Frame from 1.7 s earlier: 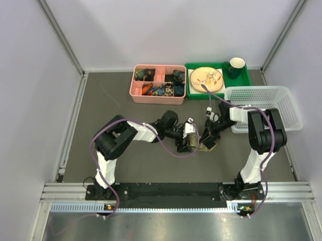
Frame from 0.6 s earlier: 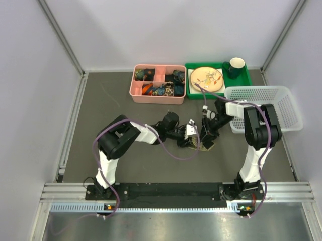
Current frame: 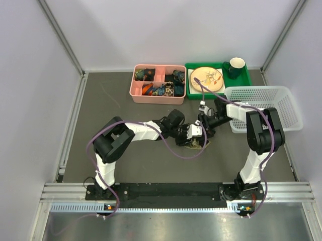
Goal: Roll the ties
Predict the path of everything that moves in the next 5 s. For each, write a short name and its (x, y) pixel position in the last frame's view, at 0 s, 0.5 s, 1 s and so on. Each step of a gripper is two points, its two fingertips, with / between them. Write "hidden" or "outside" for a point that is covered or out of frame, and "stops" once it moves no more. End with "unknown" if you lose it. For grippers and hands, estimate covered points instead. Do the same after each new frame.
olive patterned tie: (197, 143) (197, 142) (197, 142) (197, 143) (196, 142) (196, 142) (195, 142) (195, 141) (195, 139) (194, 136) (189, 135)
robot's left gripper: (190, 139)/(190, 145) (190, 137)/(191, 147) (194, 140)/(195, 144) (194, 139)/(194, 145) (194, 139)/(194, 146) (194, 139)/(194, 145) (194, 139)/(194, 145) (194, 137)/(194, 147) (185, 124)/(187, 141) (160, 102)/(169, 117) (137, 112)/(148, 126)
robot's right gripper: (193, 138)/(196, 140) (195, 141)/(195, 141) (196, 141)/(196, 141) (201, 136)/(209, 139) (198, 137)/(206, 142) (197, 138)/(202, 141) (197, 141)/(200, 142) (198, 141)/(198, 141) (199, 141)/(199, 141) (201, 134)/(201, 134) (197, 132)/(197, 132)

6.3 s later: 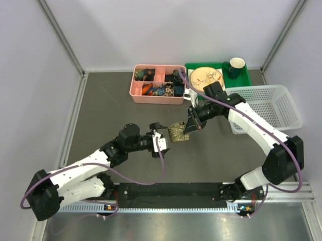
olive patterned tie: (179, 132) (178, 132) (178, 132) (178, 132) (178, 132) (178, 132) (182, 126) (186, 110) (182, 104) (176, 105) (174, 107)
robot's left gripper: (167, 128)/(170, 147) (171, 123)/(175, 142) (176, 124)/(180, 139) (178, 127)/(181, 139) (179, 125)/(183, 143) (183, 127)/(185, 140) (173, 119)/(179, 136) (145, 98)/(159, 103) (155, 110)/(161, 103) (167, 112)/(171, 105) (173, 114)/(176, 107)
robot's right gripper: (184, 133)/(184, 133) (182, 134)/(182, 134) (181, 134)/(181, 134) (182, 134)/(182, 134) (181, 135)/(181, 135) (180, 135)/(180, 135) (186, 127)/(186, 127) (193, 111)/(193, 111) (188, 103)/(188, 103) (181, 106)/(181, 106) (178, 108)/(178, 108)

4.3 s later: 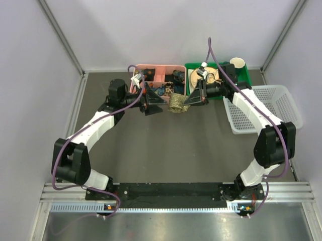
olive patterned tie: (179, 103) (174, 106) (173, 107) (170, 107) (154, 101) (136, 95) (124, 94) (121, 95) (119, 96) (123, 104) (131, 118)
pink divided organizer box: (158, 84) (158, 84) (158, 84) (158, 84) (158, 84) (158, 84) (158, 84) (158, 84) (158, 86) (159, 96) (161, 108)
robot's left gripper: (163, 110)/(167, 102) (172, 114)/(175, 107) (174, 112)/(176, 106) (173, 111)/(175, 107) (160, 105)/(162, 100) (134, 96)/(136, 91) (124, 95)/(126, 90) (123, 98)/(126, 94) (120, 97)/(123, 94) (116, 103)/(121, 103) (133, 124)/(135, 130)
robot's right gripper: (183, 105)/(183, 105) (178, 108)/(178, 108) (176, 109)/(176, 109) (176, 109)/(176, 109) (174, 101)/(178, 101) (173, 92)/(180, 82) (167, 105)/(170, 92) (168, 103)/(170, 97) (169, 102)/(169, 102) (175, 117)/(175, 117) (183, 136)/(183, 136)

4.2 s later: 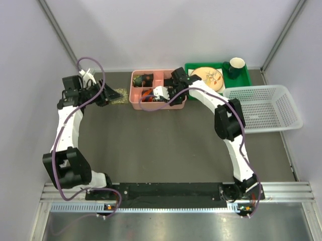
olive patterned tie: (118, 96) (126, 111) (135, 125) (141, 137) (143, 140) (145, 140) stops
pink divided organizer box: (158, 89) (160, 102) (162, 114) (163, 124) stops
robot's left gripper: (118, 98)/(122, 95) (122, 114)/(127, 117) (139, 131)/(141, 136) (141, 138)/(143, 142) (141, 140)/(145, 143) (143, 138)/(147, 143) (142, 138)/(146, 143) (142, 136)/(146, 143) (142, 136)/(146, 143) (142, 132)/(147, 140) (144, 138)/(147, 143)
robot's right gripper: (170, 105)/(170, 105) (178, 128)/(178, 128) (183, 137)/(183, 137) stops

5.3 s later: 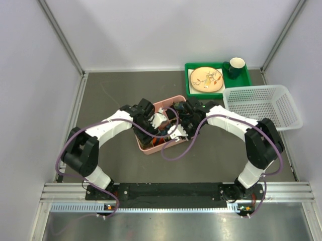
olive patterned tie: (145, 142) (144, 141) (142, 137) (137, 115) (133, 94) (136, 92) (139, 90) stops
pink divided organizer box: (163, 125) (163, 125) (162, 124) (158, 107) (154, 91) (156, 87) (159, 84) stops
robot's left gripper: (143, 137)/(148, 145) (142, 128)/(150, 139) (130, 110)/(142, 119) (111, 100)/(127, 106) (108, 108)/(123, 112) (119, 94)/(126, 95) (133, 90)/(137, 90) (137, 85)/(140, 86) (137, 88)/(140, 89) (128, 66)/(143, 71) (123, 107)/(138, 112)
robot's right gripper: (184, 138)/(184, 138) (184, 138)/(184, 138) (182, 137)/(182, 137) (171, 123)/(171, 123) (166, 106)/(166, 106) (170, 102)/(170, 97) (174, 105)/(178, 90) (175, 95)/(183, 81) (176, 95)/(186, 82) (192, 73)/(205, 67) (208, 113)/(222, 107)

